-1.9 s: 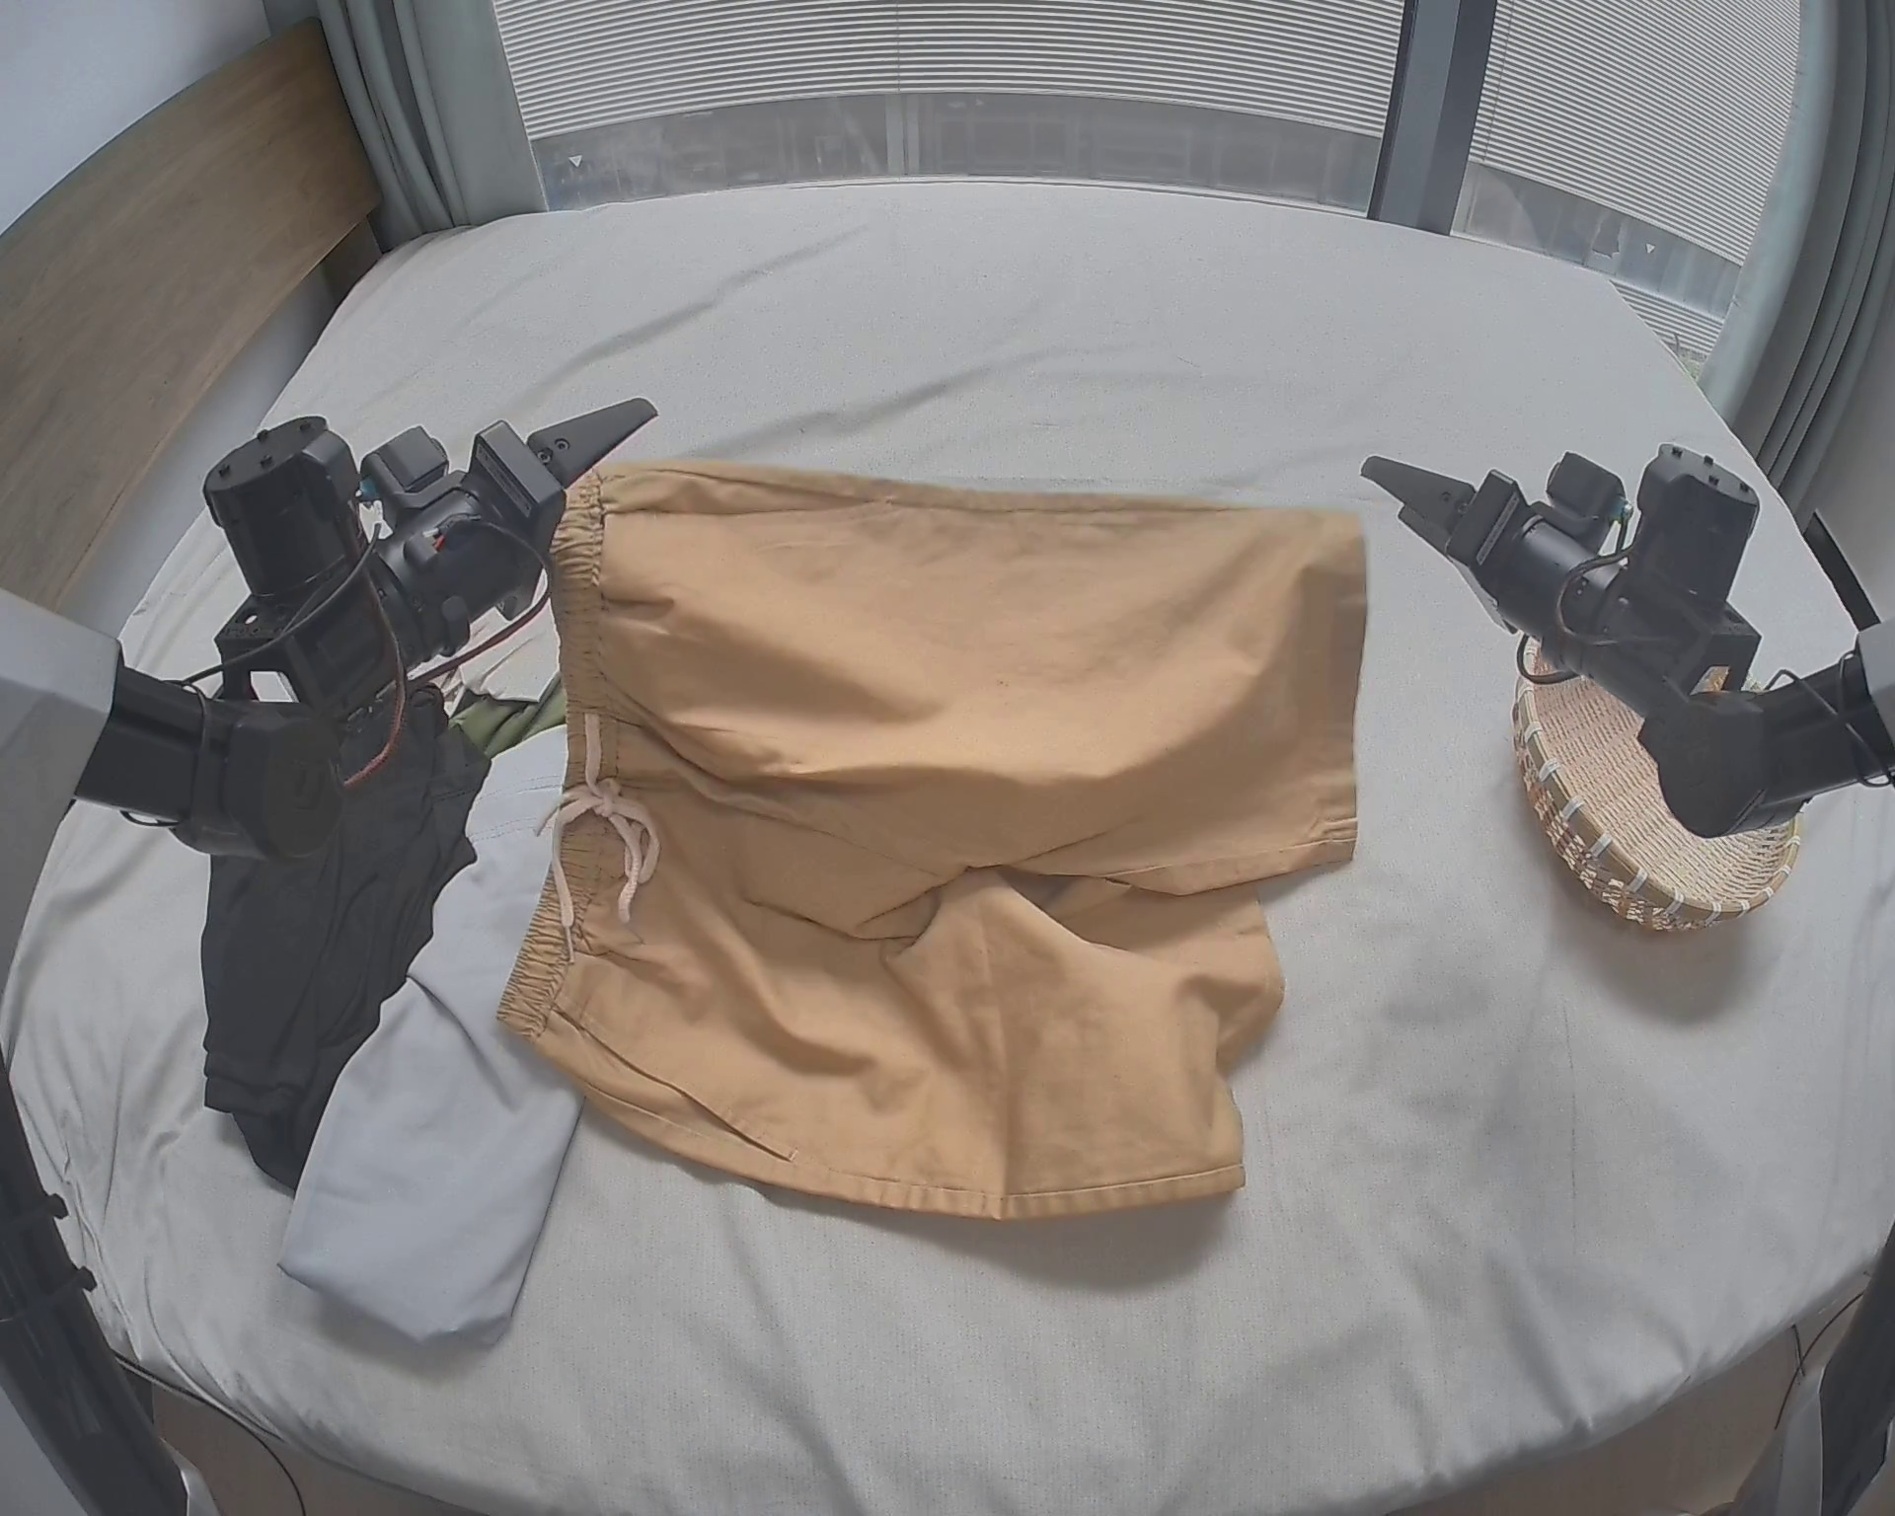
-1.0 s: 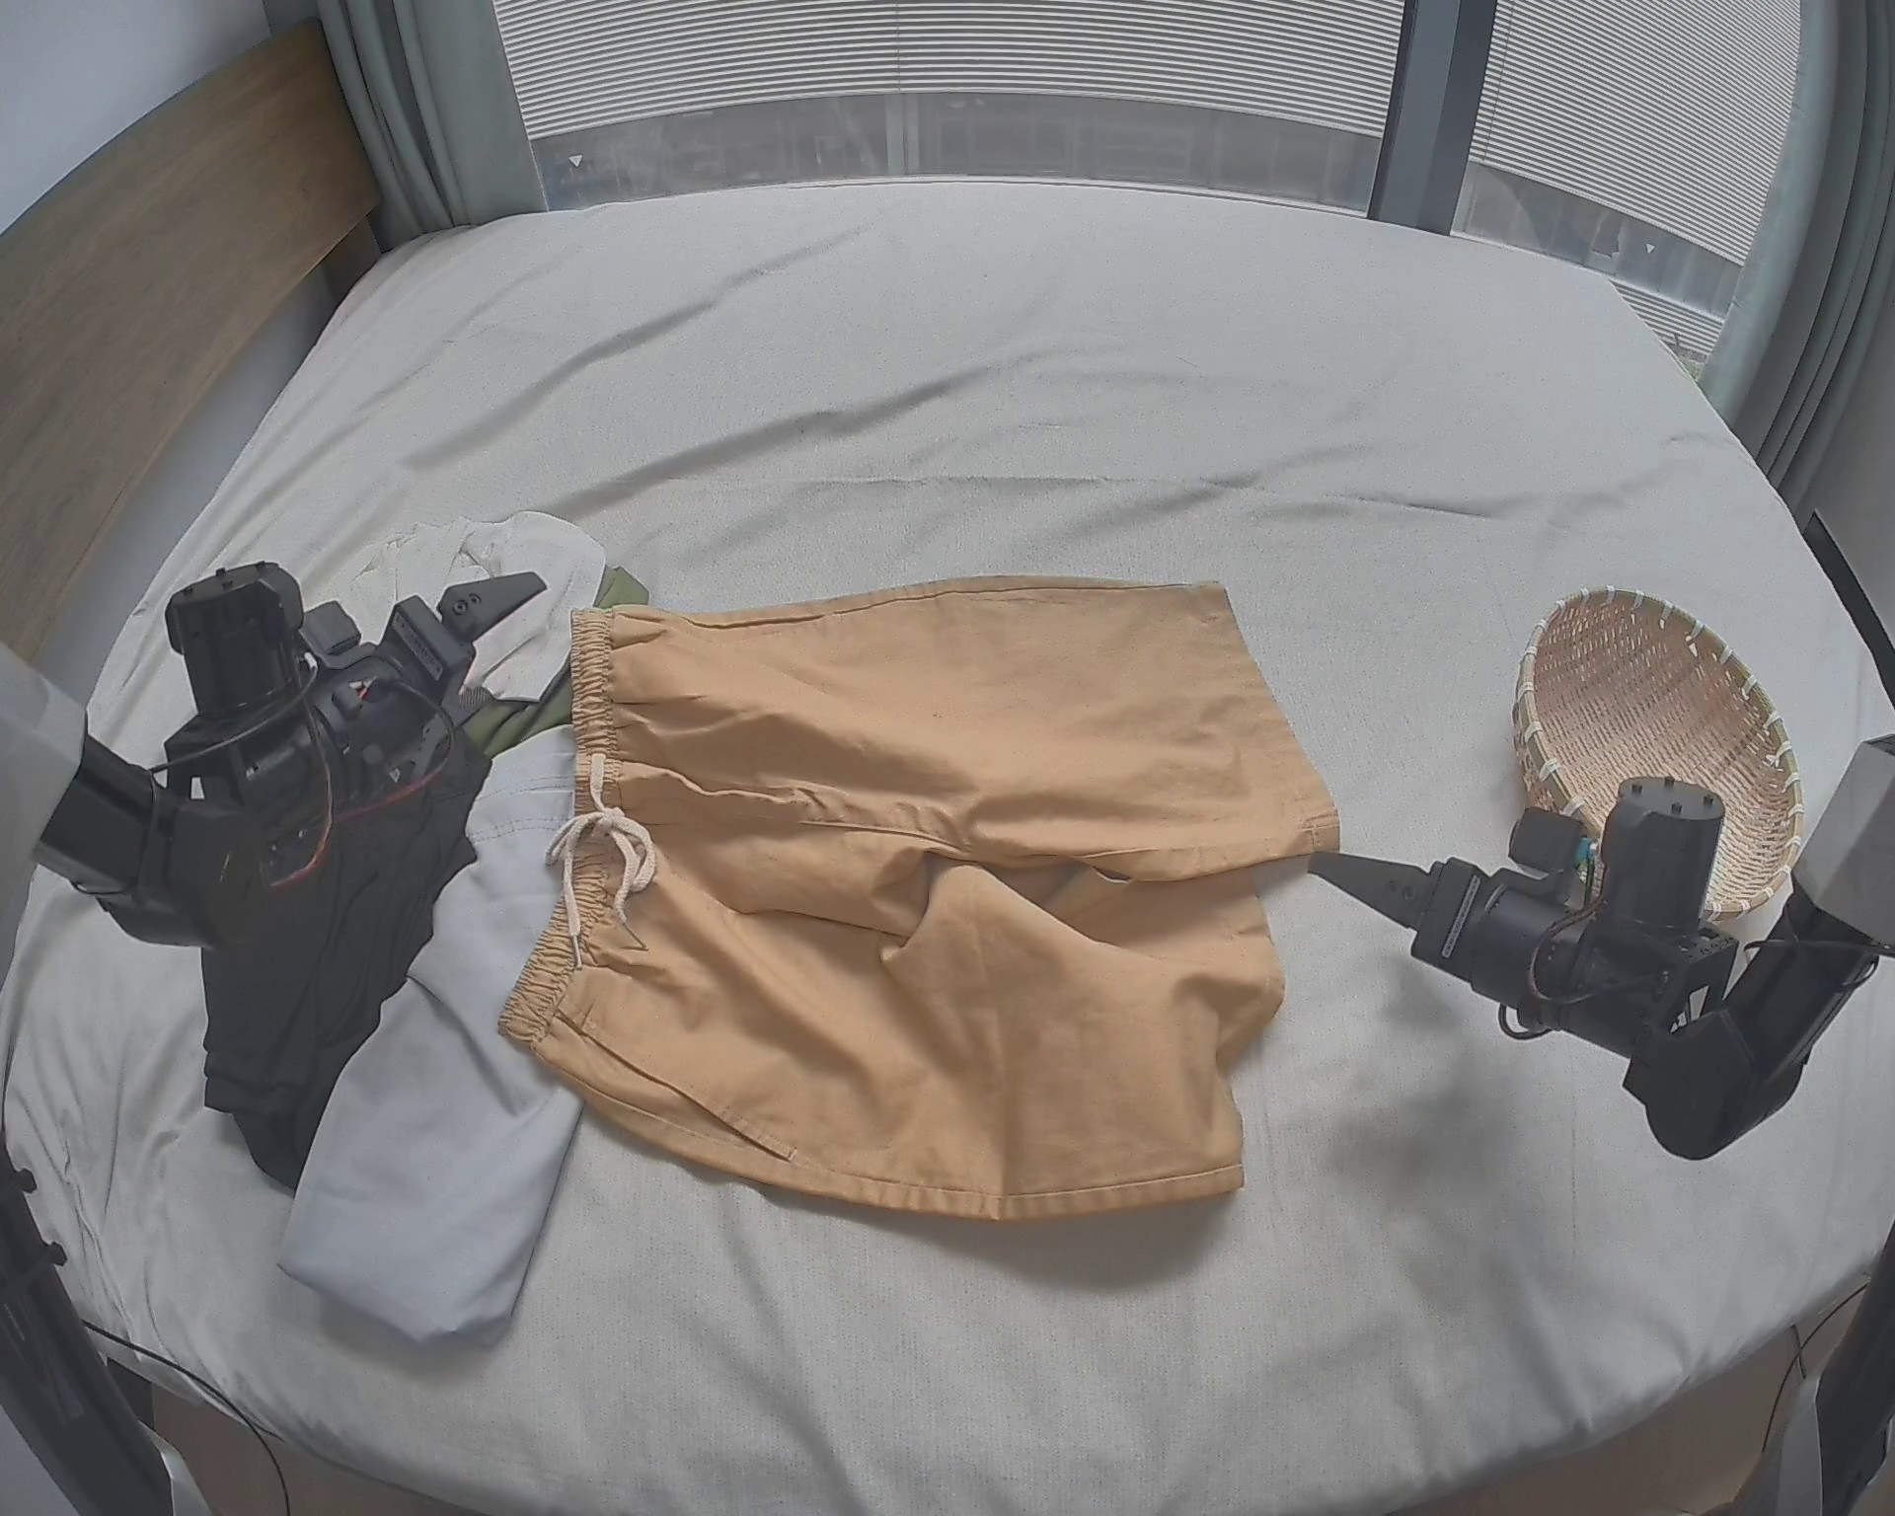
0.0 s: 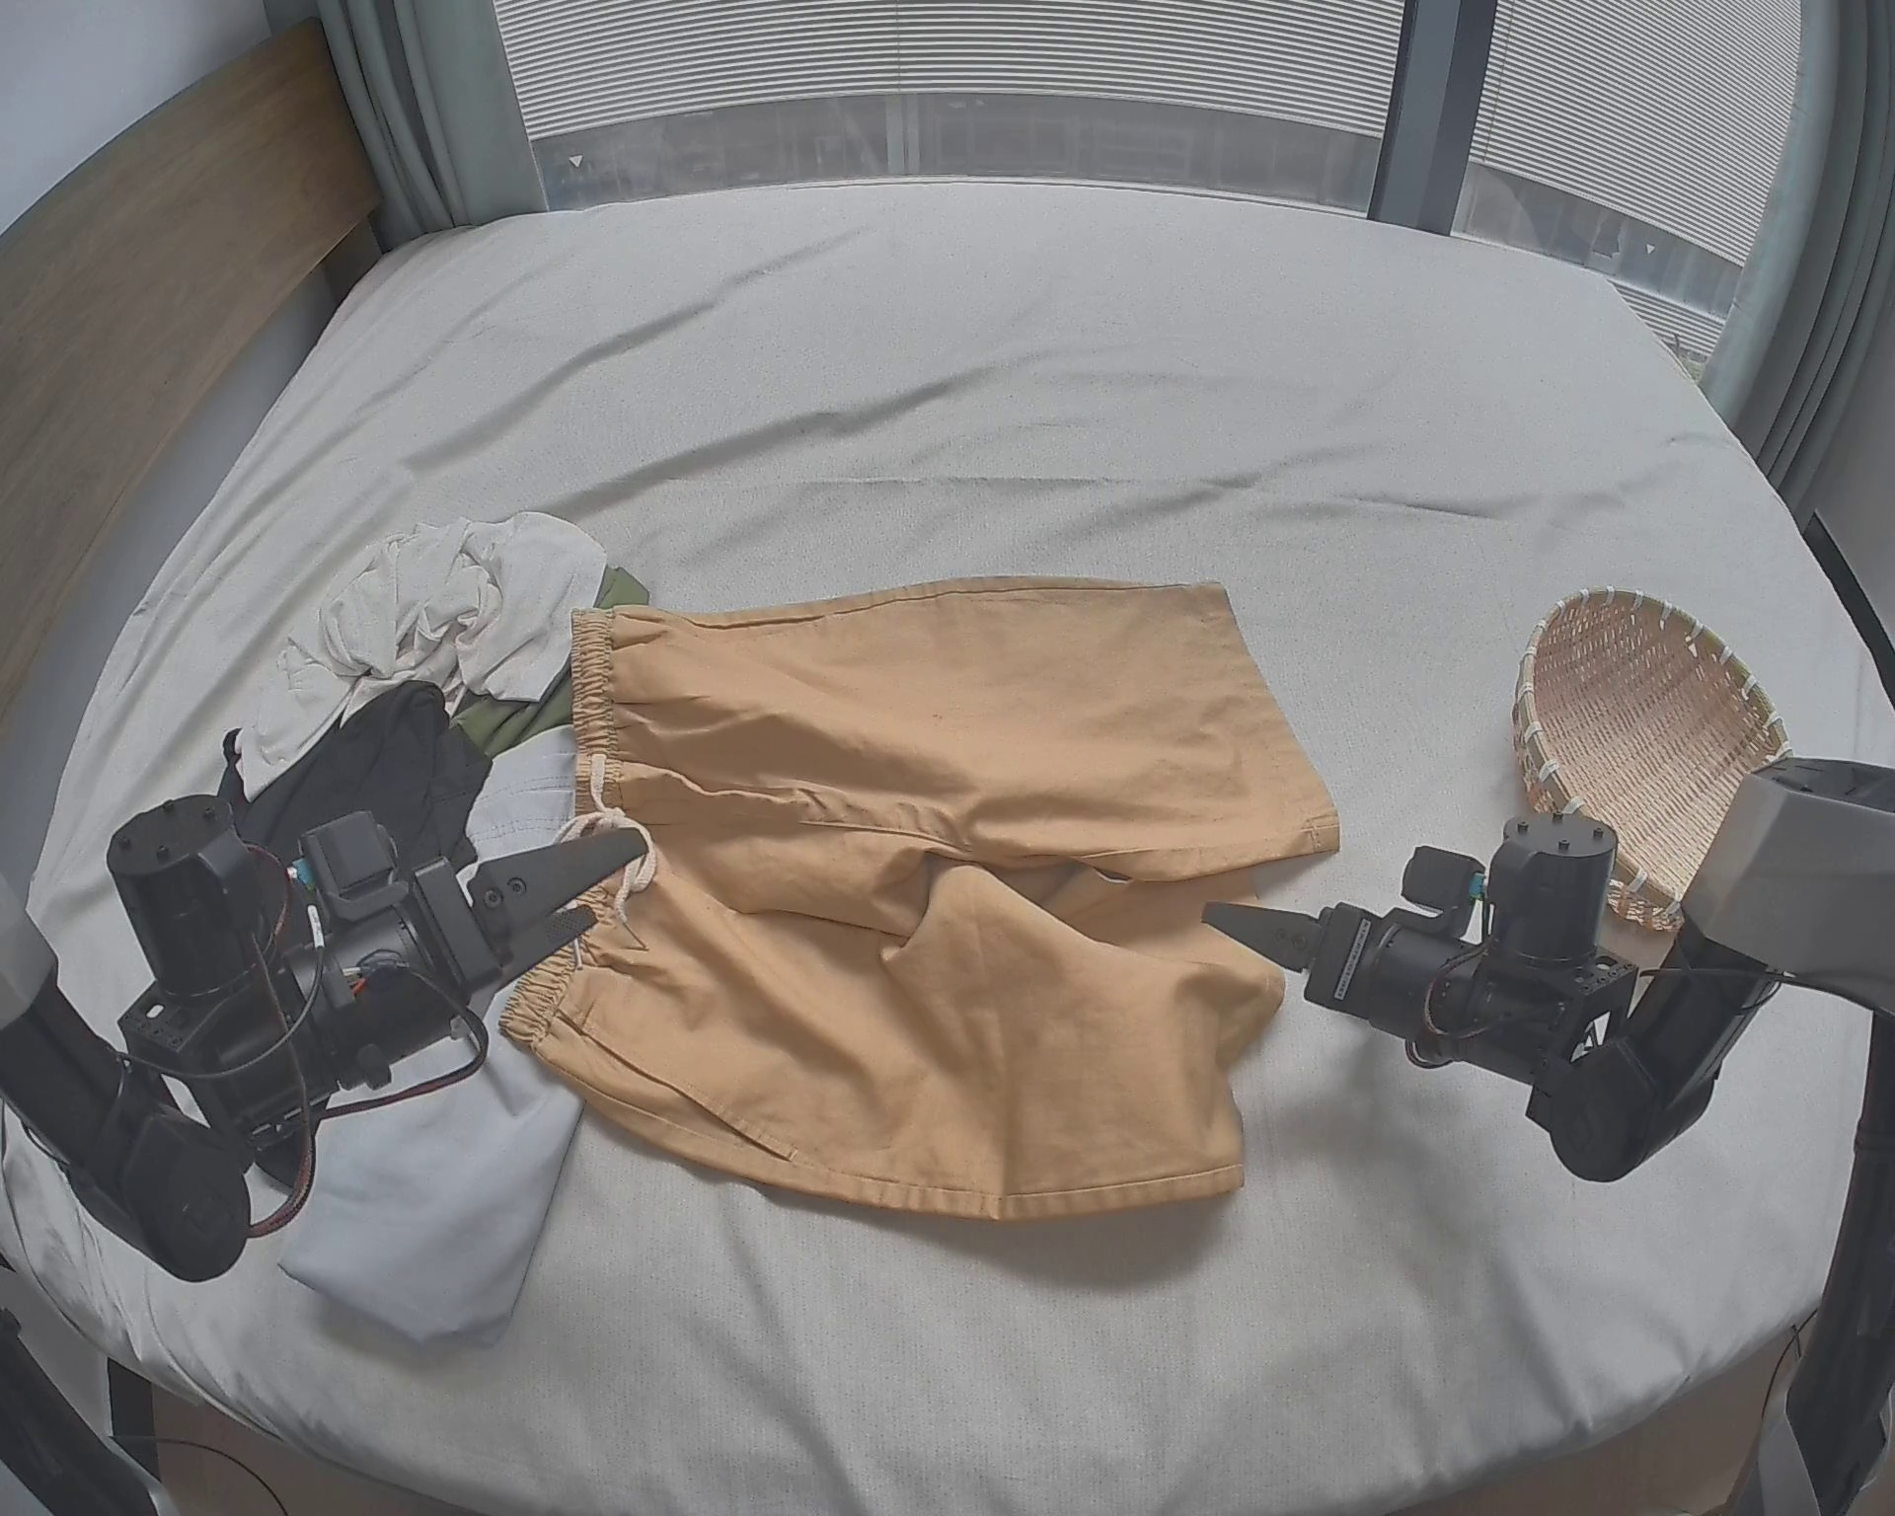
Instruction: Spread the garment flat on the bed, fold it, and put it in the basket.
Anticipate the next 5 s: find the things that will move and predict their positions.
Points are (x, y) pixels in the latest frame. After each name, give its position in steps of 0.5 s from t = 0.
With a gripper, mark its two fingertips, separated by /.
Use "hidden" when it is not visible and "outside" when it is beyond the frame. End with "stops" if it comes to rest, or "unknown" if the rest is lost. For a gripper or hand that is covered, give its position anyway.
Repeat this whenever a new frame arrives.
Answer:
robot's left gripper: (590, 916)/(640, 850) (592, 933)/(642, 871) (587, 937)/(636, 876) (583, 950)/(632, 889) (573, 947)/(623, 888) (570, 951)/(619, 894) (541, 939)/(590, 879) (507, 995)/(566, 945) (502, 1041)/(575, 993) (509, 1021)/(580, 971) (548, 998)/(554, 994)
robot's right gripper: (1211, 897)/(1292, 926) (1221, 916)/(1227, 918) (1303, 952)/(1307, 953) (1336, 881)/(1365, 893) (1304, 984)/(1391, 1010) (1235, 1062)/(1320, 1089) (1268, 1099)/(1342, 1128) (1368, 1057)/(1434, 1091) (1377, 1050)/(1443, 1085) (1374, 1053)/(1439, 1087) (1363, 1065)/(1430, 1097)

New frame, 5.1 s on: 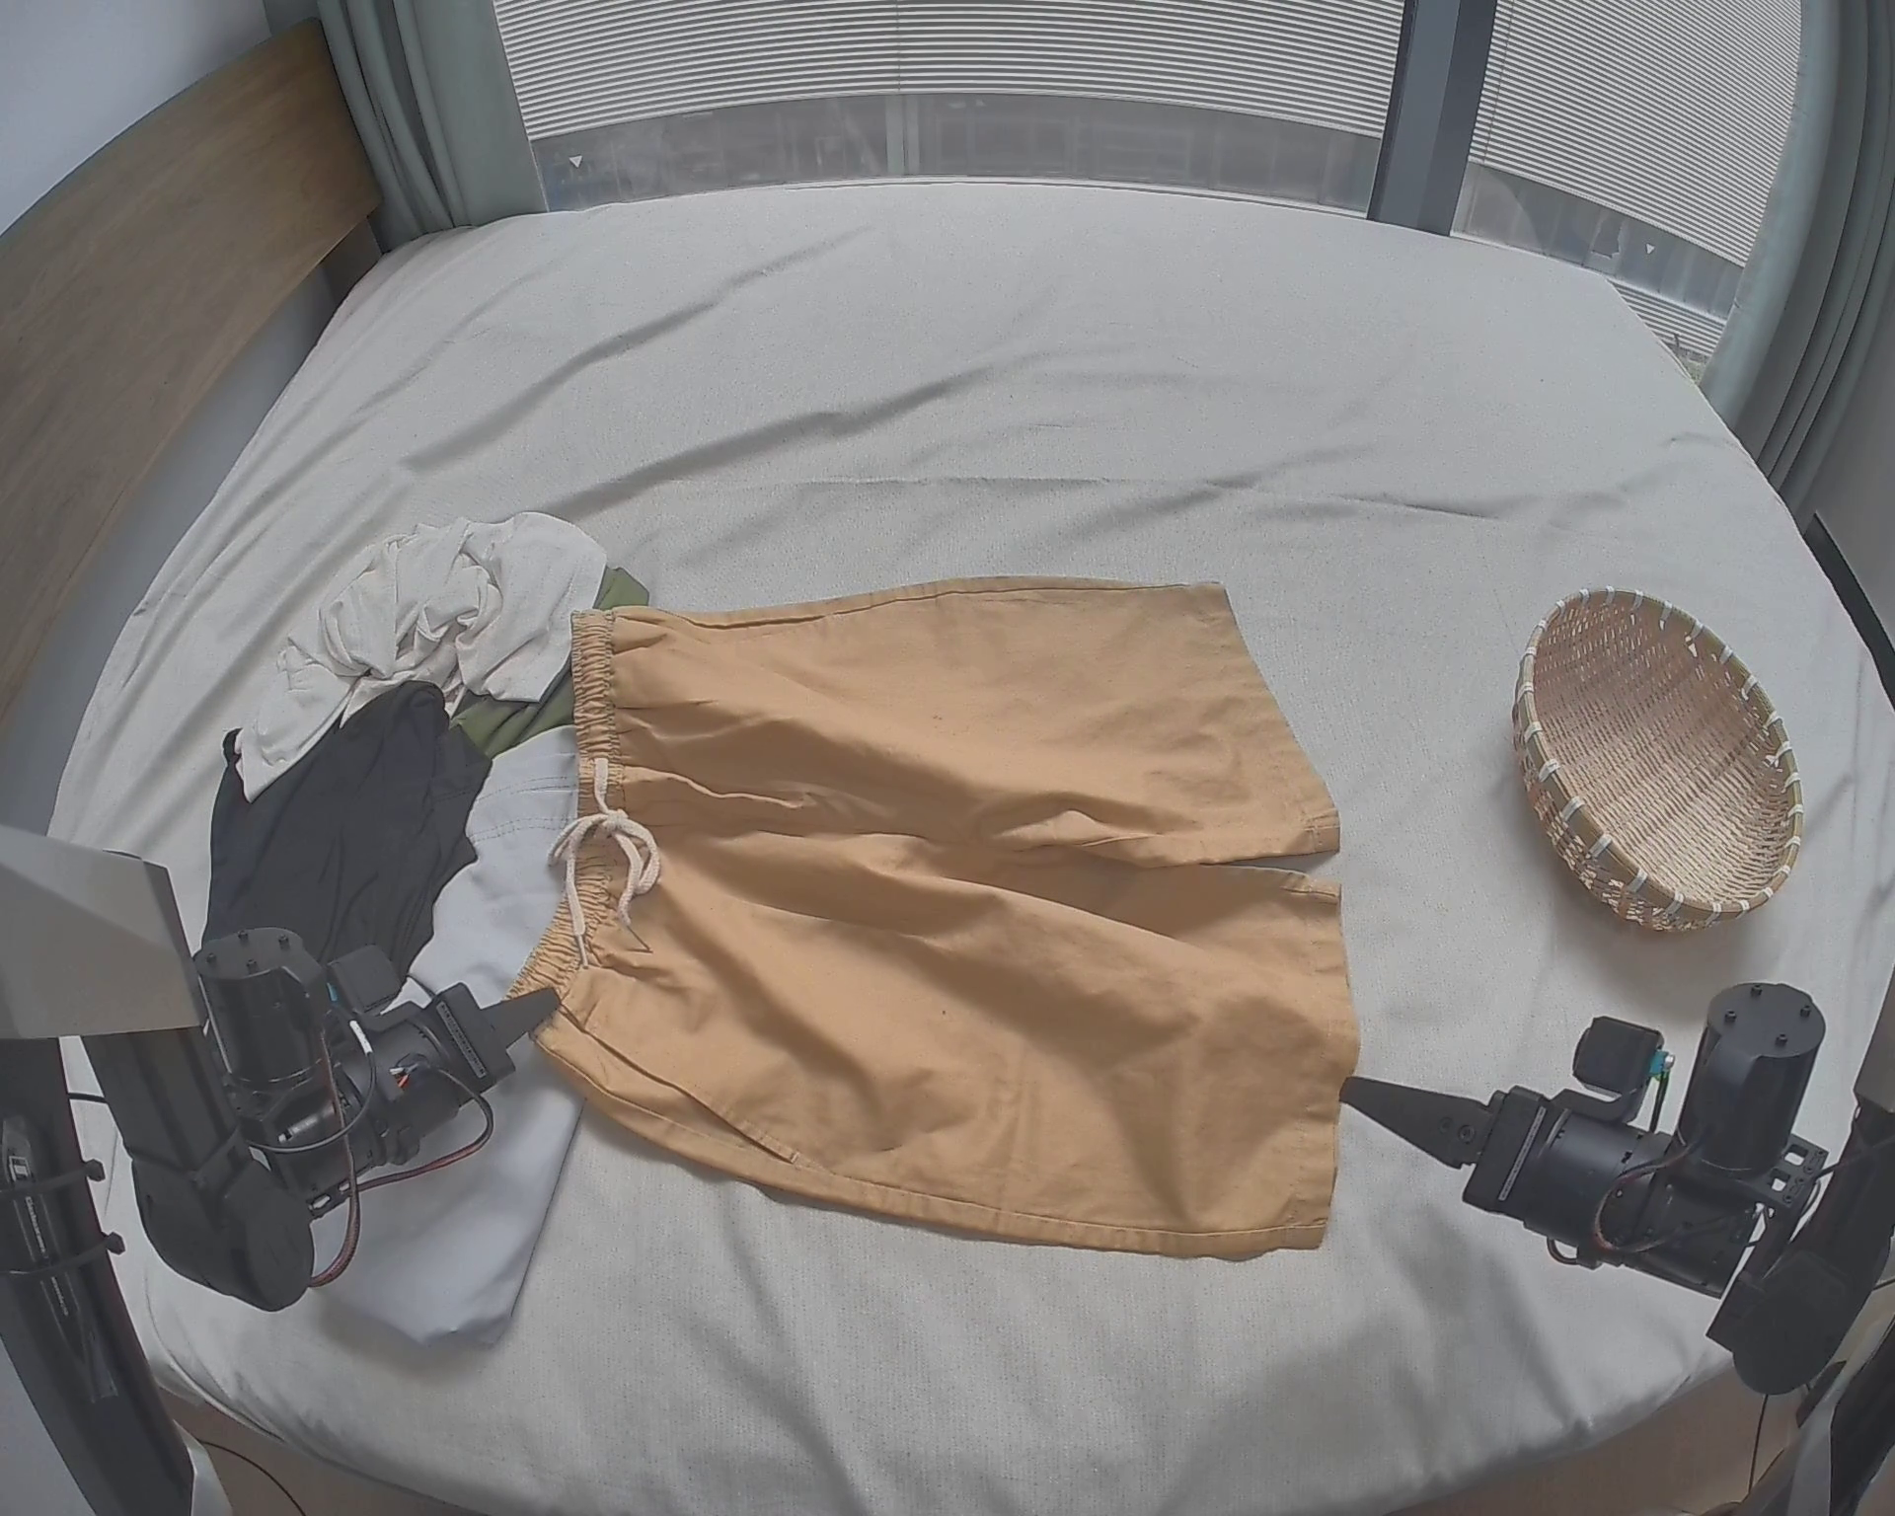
tan shorts: (953, 906) (952, 908) (951, 910) (951, 914) (951, 921) (951, 921) (951, 921) (960, 969) (969, 1017) (971, 1027) (964, 982)
robot's left gripper: (548, 1003)/(554, 999) (532, 1020)/(538, 1016) (531, 1012)/(537, 1008) (531, 1030)/(537, 1026) (529, 1067)/(535, 1063) (536, 1066)/(543, 1062) (537, 1070)/(543, 1066) (542, 1127)/(547, 1124) (532, 1239)/(539, 1238) (523, 1349)/(531, 1350) (512, 1321)/(520, 1323)
robot's right gripper: (1349, 1084)/(1421, 1111) (1259, 1212)/(1356, 1222) (1255, 1219)/(1326, 1227) (1305, 1228)/(1310, 1228) (1295, 1199)/(1365, 1211) (1251, 1197)/(1346, 1213) (1308, 1204)/(1313, 1205) (1362, 1252)/(1368, 1252) (1393, 1298)/(1399, 1297) (1404, 1357)/(1410, 1356) (1406, 1284)/(1413, 1283)

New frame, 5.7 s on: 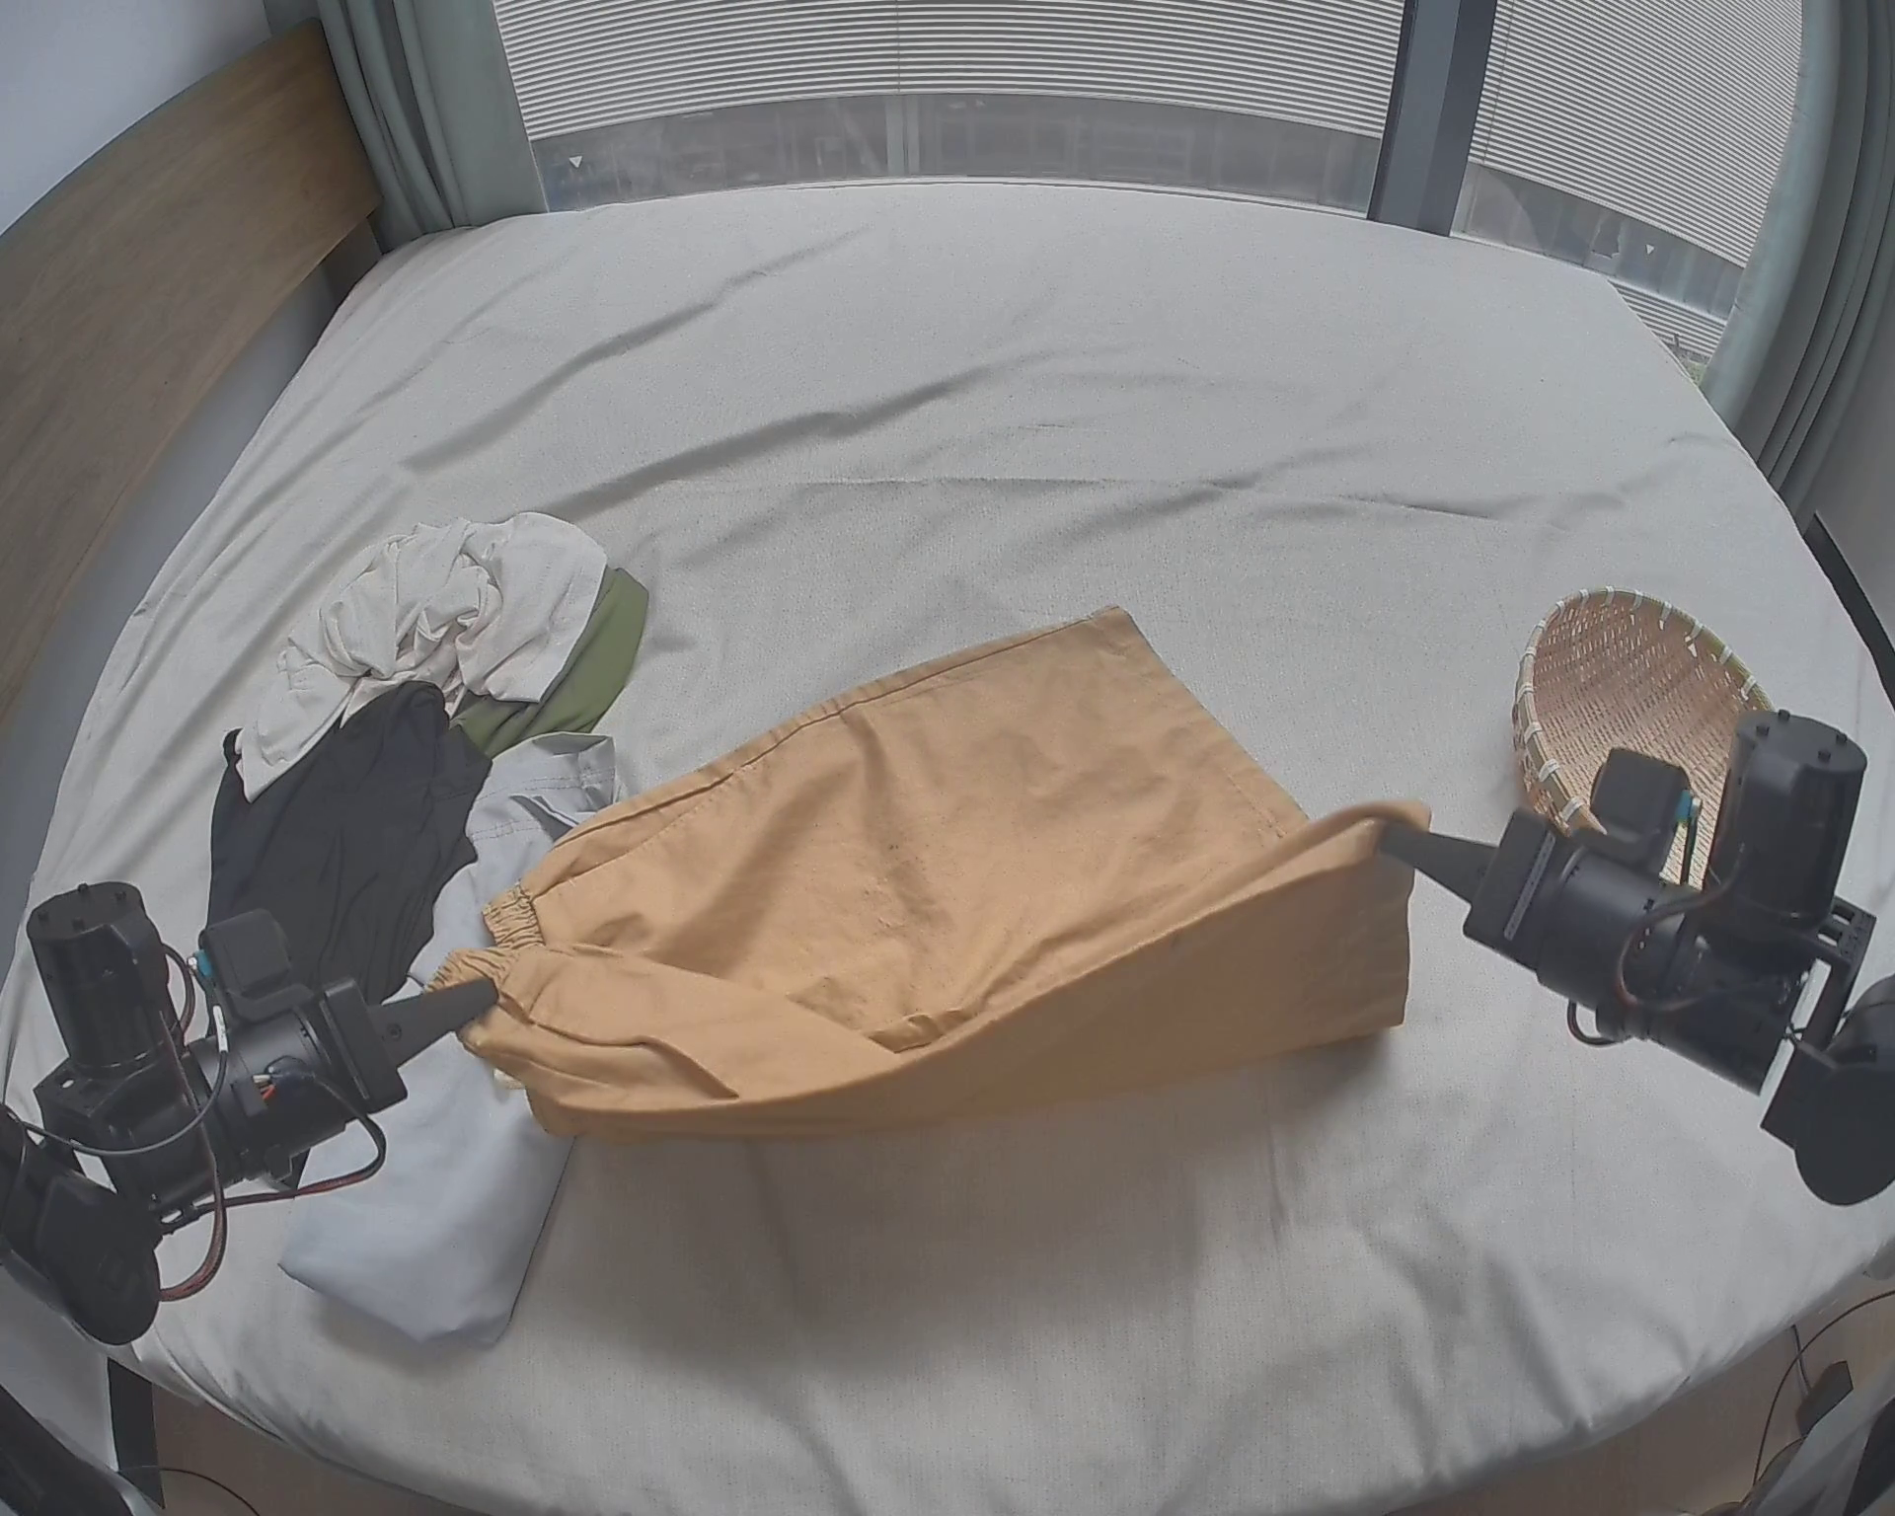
tan shorts: (953, 918) (941, 886) (927, 866) (918, 860) (918, 862) (915, 862) stops
robot's left gripper: (481, 980)/(487, 976) (465, 915)/(471, 910) (454, 904)/(460, 898) (458, 898)/(463, 891) (471, 919)/(477, 913) (429, 936)/(488, 857) (441, 959)/(505, 879) (538, 1009)/(613, 944) stops
robot's right gripper: (1396, 807)/(1402, 810) (1347, 634)/(1352, 638) (1280, 605)/(1286, 609) (1241, 610)/(1246, 614) (1232, 622)/(1237, 625) (1186, 562)/(1252, 604) (1200, 680)/(1293, 733) (1243, 848)/(1324, 924) (1201, 857)/(1279, 940) (1156, 804)/(1221, 896) (1164, 818)/(1208, 884)

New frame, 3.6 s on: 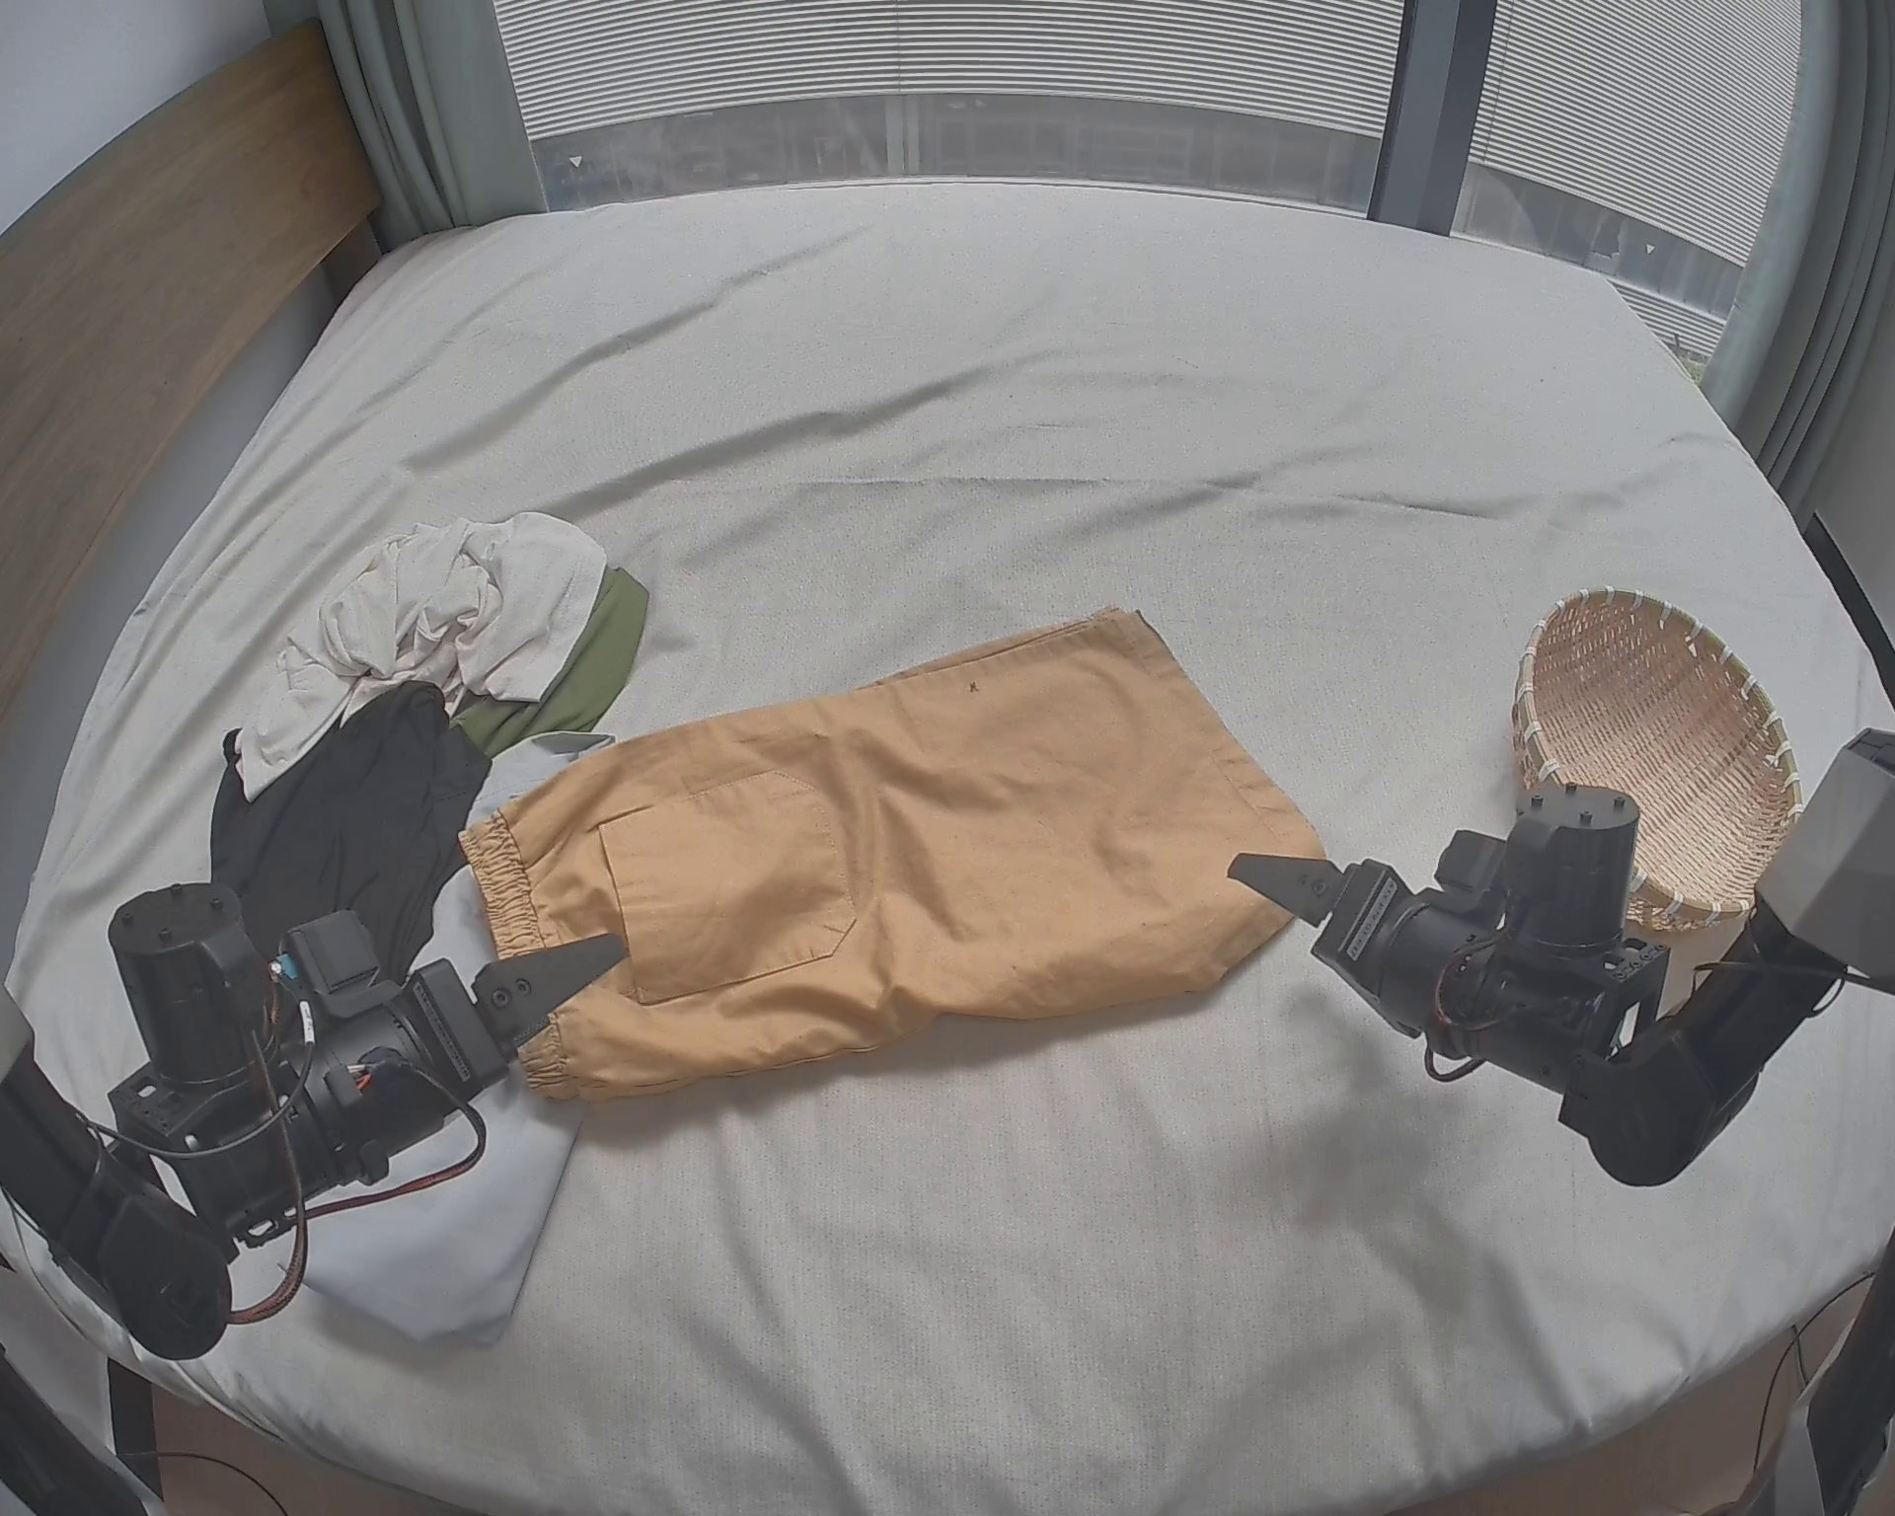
tan shorts: (900, 862) (900, 862) (900, 862) (900, 862) (937, 888) (991, 932) (1066, 989) (1066, 1010) stops
robot's left gripper: (544, 1012)/(620, 948) (546, 1015)/(623, 952) (538, 1009)/(615, 945) (537, 1023)/(614, 960) (536, 1036)/(614, 974) (538, 1043)/(617, 983) (571, 1085)/(656, 1029) (595, 1095)/(685, 1047) (632, 1105)/(726, 1061) (689, 1072)/(782, 1027) (712, 1057)/(723, 1050)
robot's right gripper: (1239, 859)/(1319, 936) (1189, 847)/(1266, 930) (1155, 793)/(1218, 886) (1177, 850)/(1196, 877) (1228, 887)/(1231, 891) (1299, 968)/(1303, 972) (1388, 1049)/(1392, 1052) (1353, 1096)/(1442, 1132) (1400, 1028)/(1479, 1067) (1411, 1010)/(1487, 1051) (1412, 1009)/(1487, 1050)

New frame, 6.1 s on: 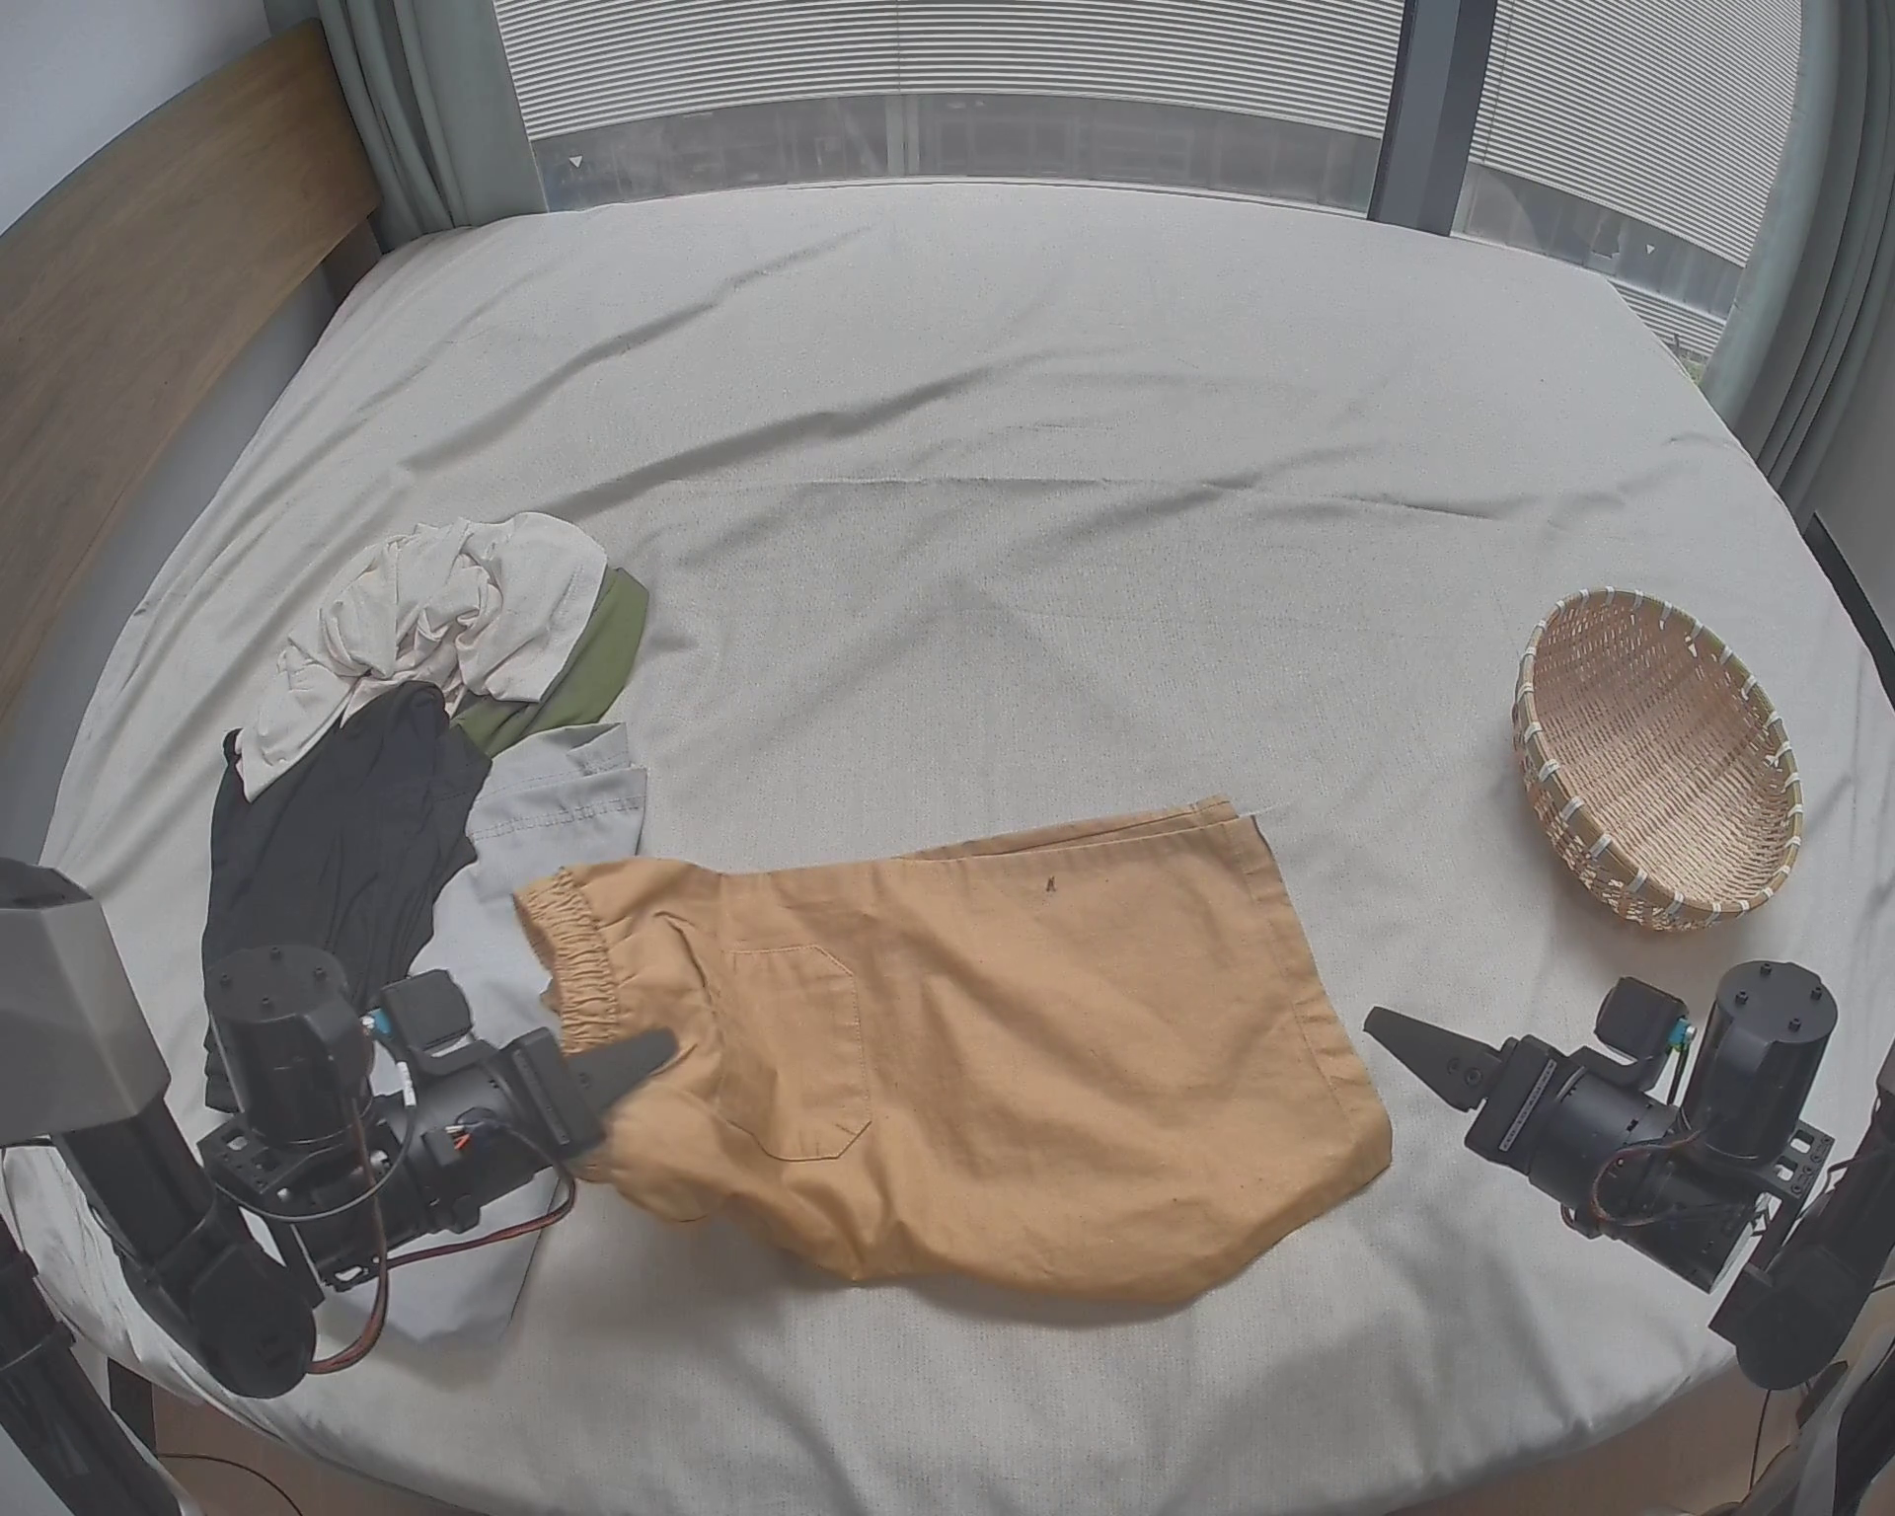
tan shorts: (980, 1054) (1067, 1042) (1117, 1033) (1123, 1048) (1135, 1058) (1137, 1060) (1137, 1060) (1137, 1060) (1133, 1058) (1135, 1041) (1172, 1005)
robot's left gripper: (682, 1036)/(695, 1030) (935, 940)/(951, 935) (1138, 968)/(1157, 966) (1163, 1001)/(1188, 997) (1056, 1037)/(1193, 1015) (876, 1081)/(1008, 1060) (753, 1074)/(871, 1050) (736, 1077)/(848, 1047) (722, 1093)/(833, 1060) (715, 1110)/(825, 1078) (705, 1112)/(816, 1078)
robot's right gripper: (1381, 1006)/(1460, 1048) (1369, 1003)/(1446, 1045) (1366, 997)/(1442, 1040) (1368, 982)/(1443, 1028) (1370, 986)/(1445, 1033) (1360, 1023)/(1438, 1073) (1338, 1086)/(1421, 1136) (1268, 1081)/(1350, 1137) (1249, 1062)/(1295, 1097) (1263, 1043)/(1281, 1060) (1293, 909)/(1301, 929)

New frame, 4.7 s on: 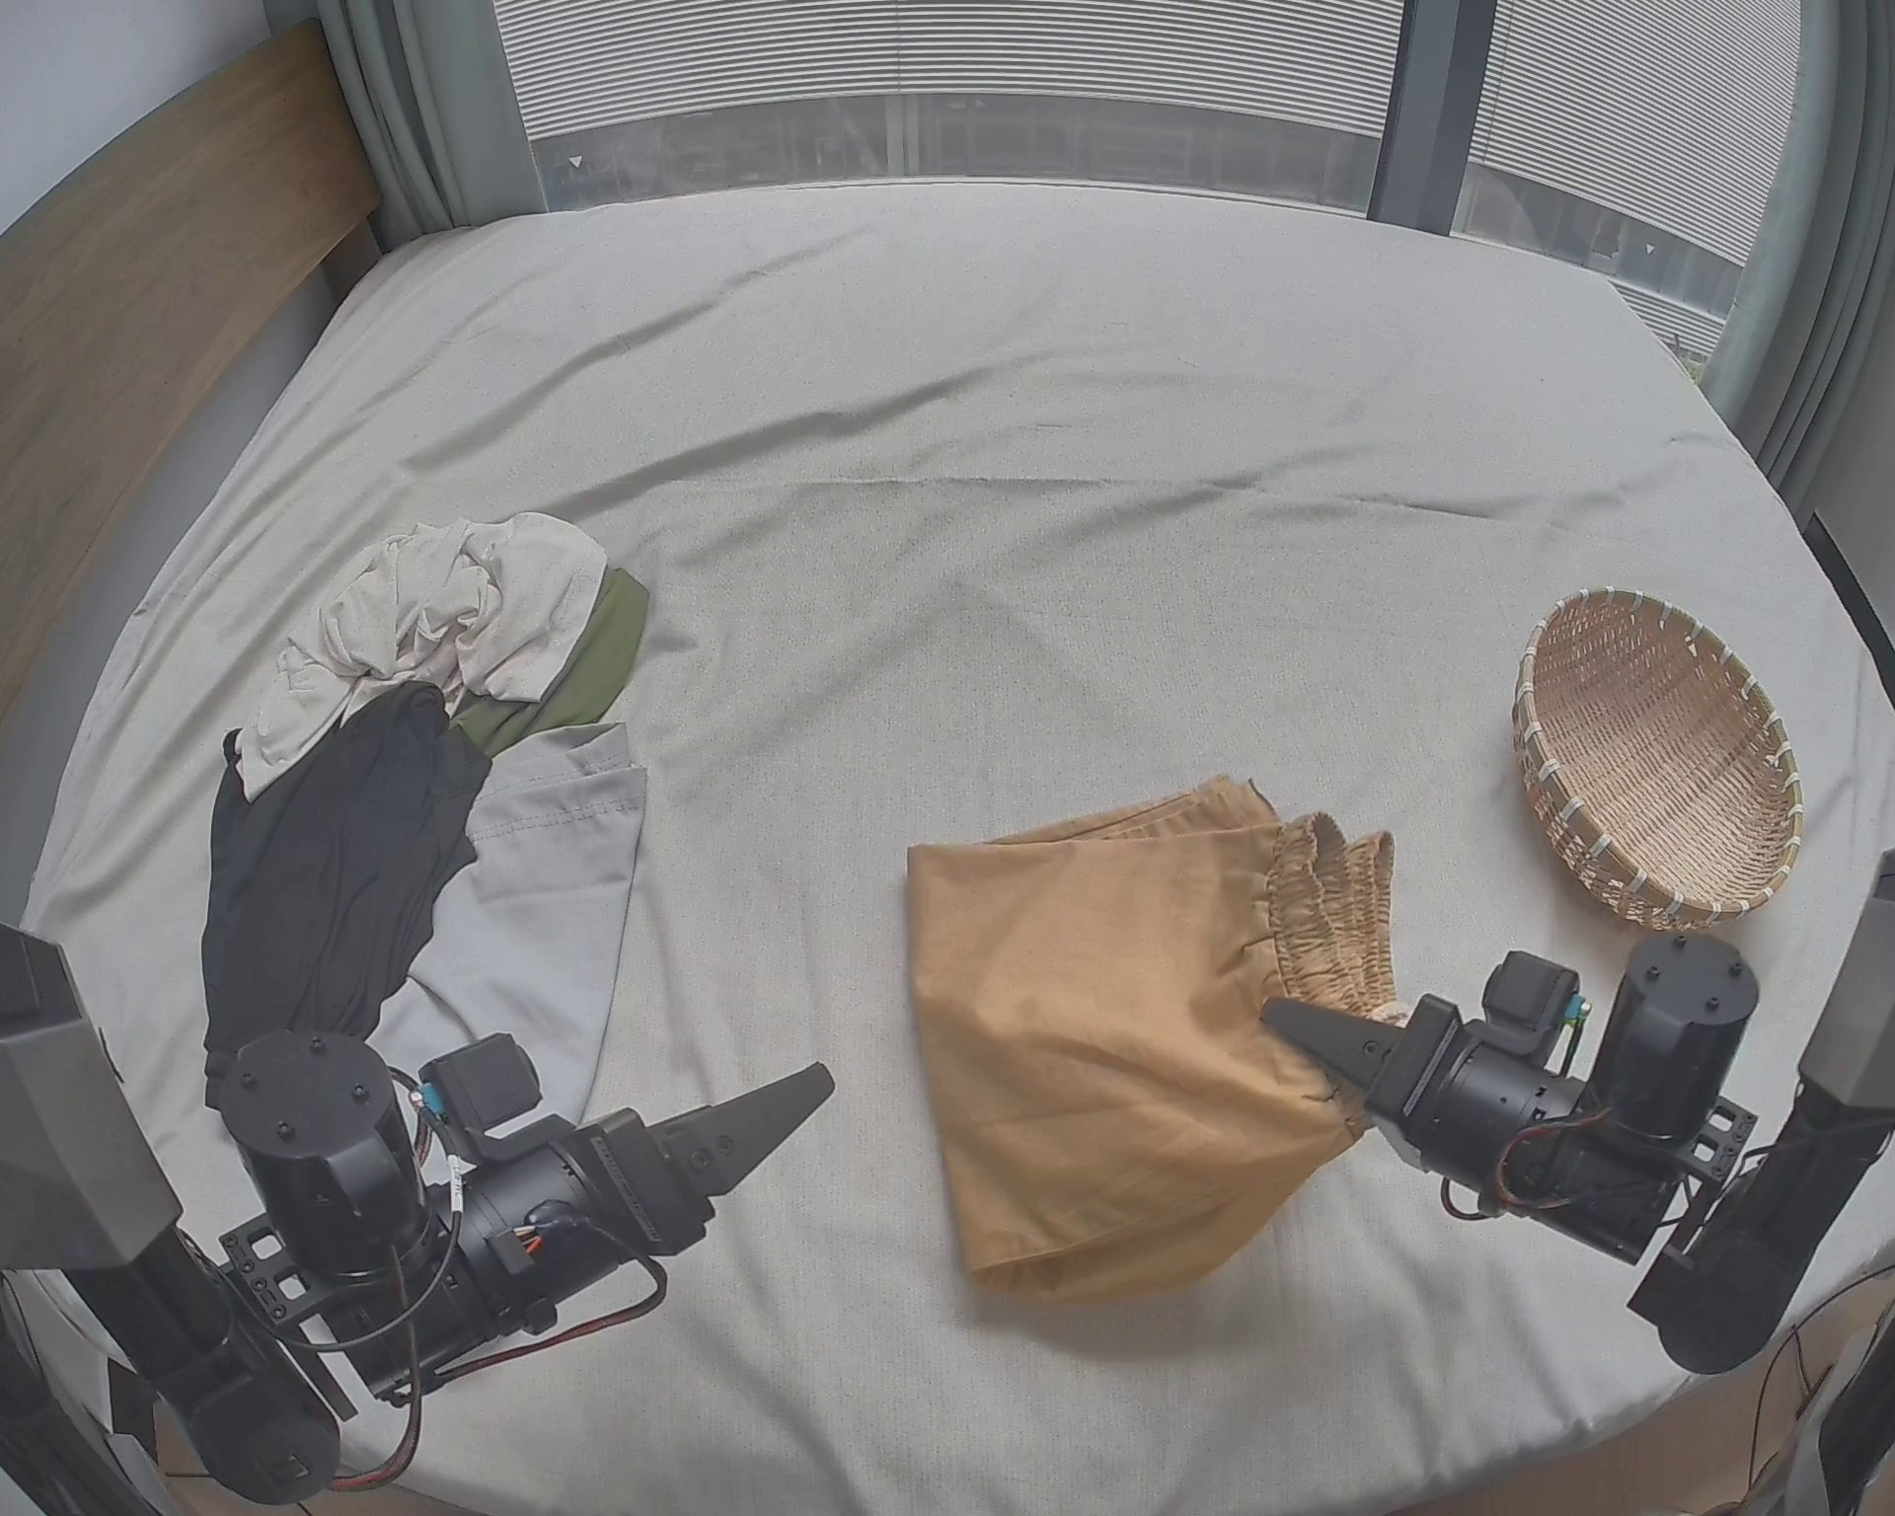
tan shorts: (1137, 1030) (1196, 988) (1269, 920) (1404, 774) (1553, 683) (1650, 666) (1654, 702) (1657, 738) (1657, 759) stops
robot's left gripper: (711, 1110)/(822, 1077) (705, 1116)/(814, 1079) (706, 1114)/(815, 1076) (706, 1112)/(812, 1071) (702, 1110)/(809, 1067) (700, 1114)/(807, 1071) (699, 1115)/(806, 1072) (700, 1112)/(807, 1069) (698, 1091)/(803, 1050) (674, 1094)/(766, 1081) (564, 1078)/(560, 1163)
robot's right gripper: (1278, 987)/(1292, 1005) (1299, 874)/(1305, 894) (1368, 789)/(1375, 808) (1499, 639)/(1508, 663) (1660, 528)/(1671, 553) (1753, 546)/(1764, 571) (1738, 608)/(1754, 641) (1679, 646)/(1733, 736) (1577, 695)/(1636, 769) (1458, 1098)/(1509, 1068) (1573, 1318)/(1592, 1204)

